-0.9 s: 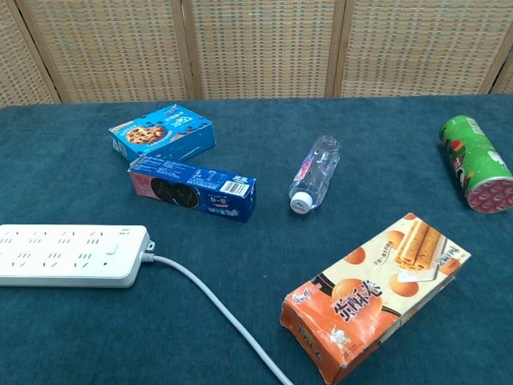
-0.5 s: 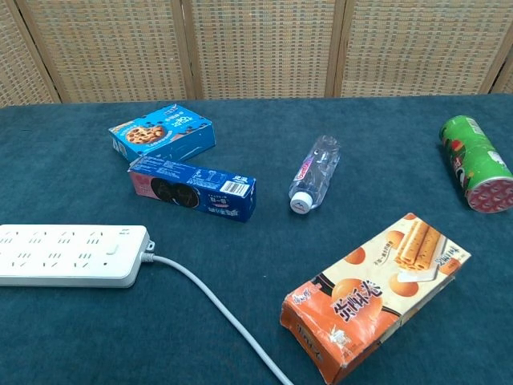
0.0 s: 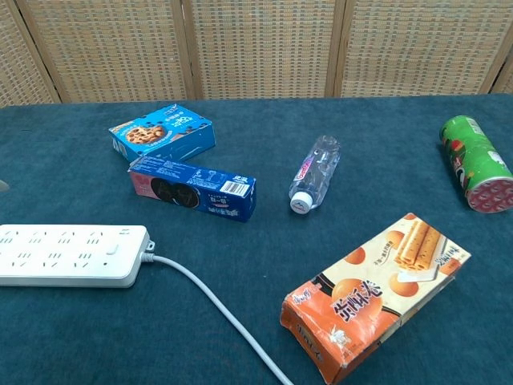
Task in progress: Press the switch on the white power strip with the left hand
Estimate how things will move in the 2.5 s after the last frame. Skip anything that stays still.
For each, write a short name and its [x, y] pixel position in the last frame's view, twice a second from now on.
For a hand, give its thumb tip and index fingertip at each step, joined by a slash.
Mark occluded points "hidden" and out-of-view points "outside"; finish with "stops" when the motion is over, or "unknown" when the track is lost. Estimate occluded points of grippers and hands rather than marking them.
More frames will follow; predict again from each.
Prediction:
black and silver robot hand: outside [34, 232]/[83, 233] [48, 238]/[94, 240] [68, 243]/[112, 247] [71, 247]/[114, 250] outside

